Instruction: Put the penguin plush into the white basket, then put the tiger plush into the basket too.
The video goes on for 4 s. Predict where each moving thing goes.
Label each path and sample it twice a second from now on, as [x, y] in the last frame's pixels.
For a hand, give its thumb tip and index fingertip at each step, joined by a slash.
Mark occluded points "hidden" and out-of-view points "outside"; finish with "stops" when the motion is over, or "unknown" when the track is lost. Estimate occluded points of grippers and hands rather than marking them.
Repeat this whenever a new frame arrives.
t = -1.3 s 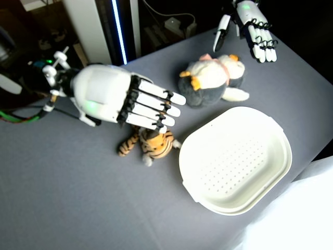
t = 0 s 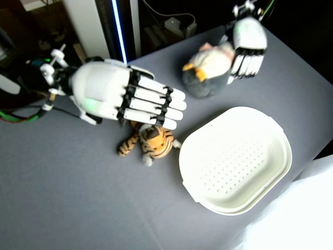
penguin plush: [214, 68] [234, 96] [254, 123] [262, 134] stops
striped tiger plush: [146, 130] [146, 130] [146, 130] [146, 130] [146, 130] [143, 130] [147, 134] [178, 149] [209, 165]
left robot hand: [153, 77]/[184, 96] [153, 76]/[185, 94] [153, 75]/[185, 92] [146, 75]/[179, 86] [136, 86]/[167, 91] [139, 92]/[162, 97] [147, 96]/[166, 101] [172, 93]/[206, 98] [197, 90]/[245, 96]
right robot hand: [220, 47]/[229, 83] [231, 66]/[253, 97] [242, 86]/[277, 111] [231, 74]/[279, 84] [214, 48]/[270, 40] [215, 48]/[271, 39] [216, 48]/[272, 38] [218, 47]/[276, 35] [220, 45]/[280, 32]

